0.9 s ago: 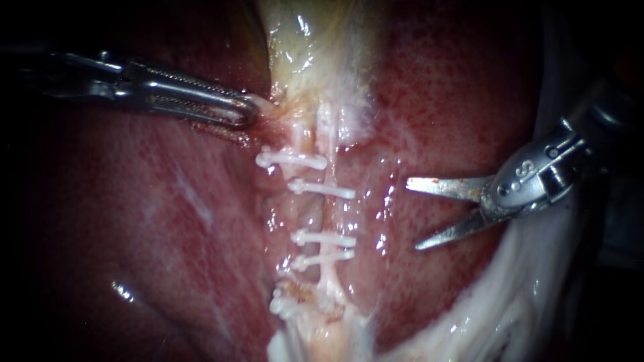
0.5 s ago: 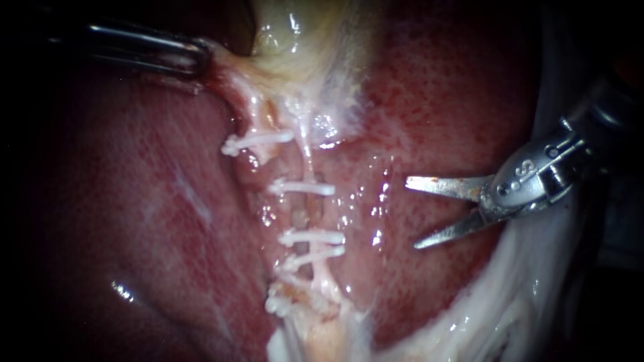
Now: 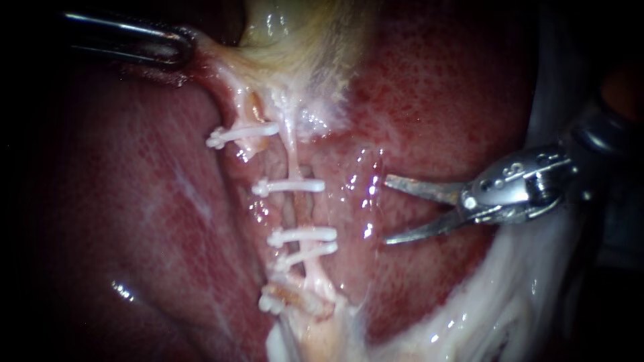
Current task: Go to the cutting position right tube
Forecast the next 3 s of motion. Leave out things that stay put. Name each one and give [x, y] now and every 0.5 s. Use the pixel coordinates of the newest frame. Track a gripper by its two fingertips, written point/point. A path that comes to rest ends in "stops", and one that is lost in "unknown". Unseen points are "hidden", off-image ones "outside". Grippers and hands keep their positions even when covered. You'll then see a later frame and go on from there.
thin tube with white clips: [301, 204] [300, 205] [300, 205] [299, 206] [294, 210] [289, 214] [286, 217]
right gripper: [385, 180]/[384, 241] [351, 190]/[355, 244] [318, 199]/[326, 247] [284, 209]/[297, 249] [251, 210]/[267, 252] [229, 214]/[247, 257] [214, 220]/[233, 263]

